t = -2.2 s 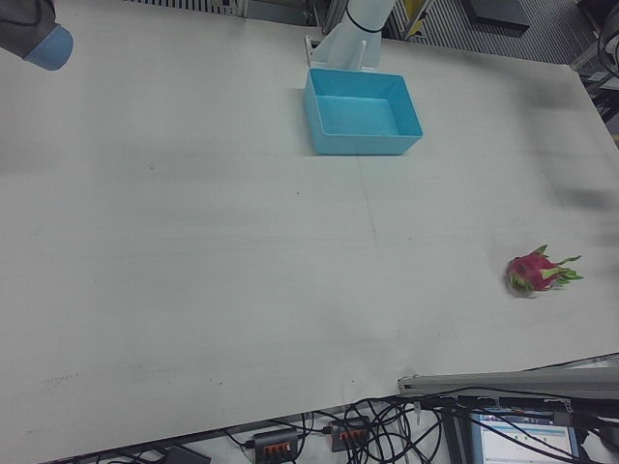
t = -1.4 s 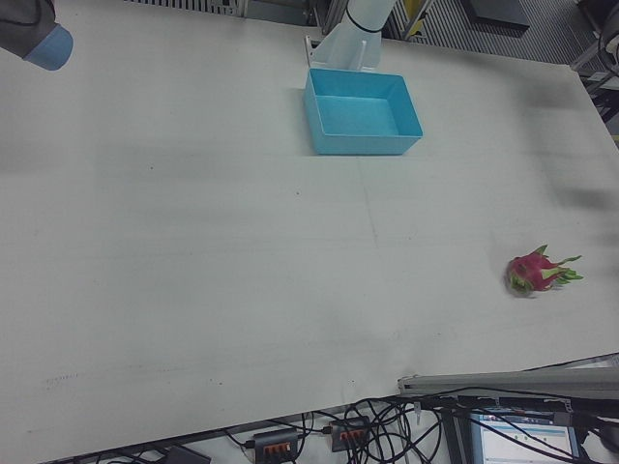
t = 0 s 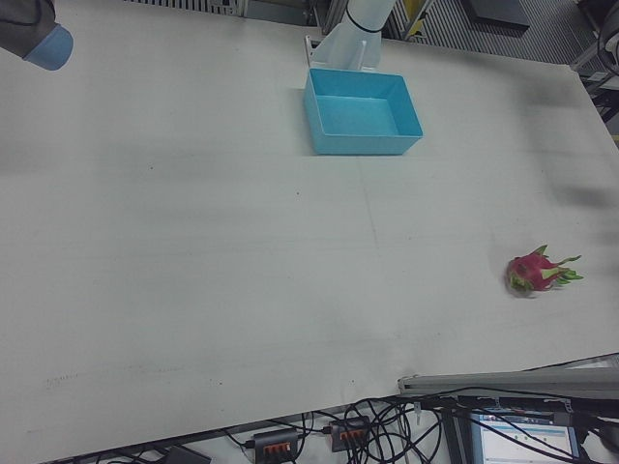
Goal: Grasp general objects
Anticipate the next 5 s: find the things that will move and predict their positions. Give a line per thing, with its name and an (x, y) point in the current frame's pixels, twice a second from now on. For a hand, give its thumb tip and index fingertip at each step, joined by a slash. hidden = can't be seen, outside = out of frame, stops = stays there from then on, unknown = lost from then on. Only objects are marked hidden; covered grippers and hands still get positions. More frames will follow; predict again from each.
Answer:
white robot hand: outside outside outside outside (548, 207)/(581, 279) (538, 222)/(566, 294) (531, 226)/(558, 299) (526, 229)/(551, 301) (521, 231)/(543, 303) (519, 238)/(544, 307) (518, 246)/(547, 312)

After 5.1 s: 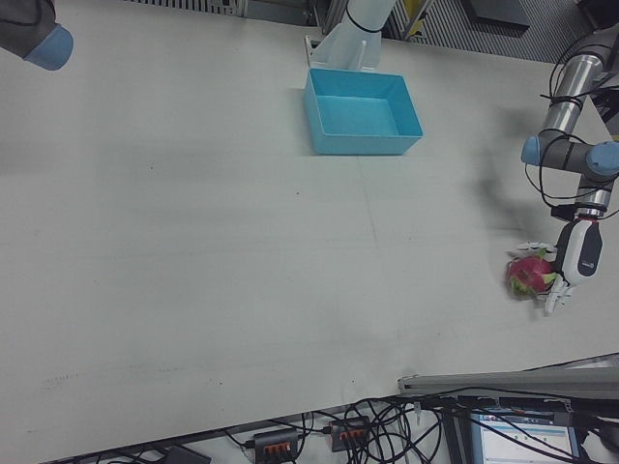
pink dragon fruit: (534, 276) (537, 273) (543, 267) (554, 257) (566, 230) (578, 184) (575, 152) (560, 130) (546, 109) (505, 90) (469, 77)
white robot hand: (517, 247)/(547, 312) (519, 250)/(542, 299) (525, 248)/(543, 287) (540, 238)/(555, 280) (556, 209)/(566, 254) (573, 161)/(573, 208) (573, 129)/(567, 175) (560, 108)/(551, 152) (547, 87)/(536, 129) (512, 78)/(487, 107) (480, 71)/(449, 92)

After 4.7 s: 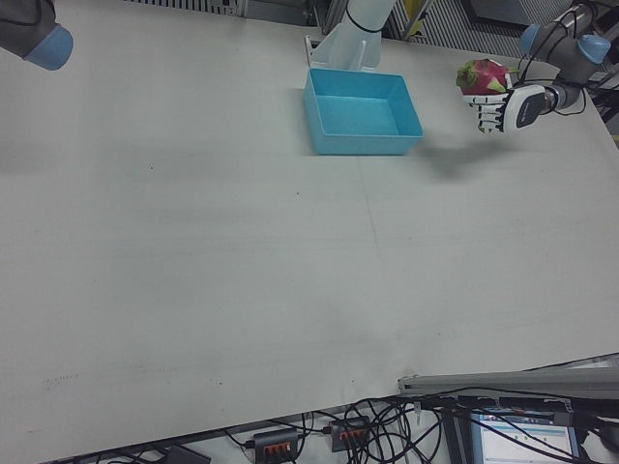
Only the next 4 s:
pink dragon fruit: (485, 82) (459, 73) (435, 66) (414, 59) (393, 52) (384, 56) (355, 95) (347, 102) (343, 104)
white robot hand: (495, 75)/(463, 98) (470, 67)/(439, 88) (448, 60)/(416, 81) (428, 53)/(394, 75) (408, 45)/(372, 69) (402, 42)/(365, 68) (398, 29)/(362, 64) (393, 39)/(371, 66) (390, 48)/(378, 69)

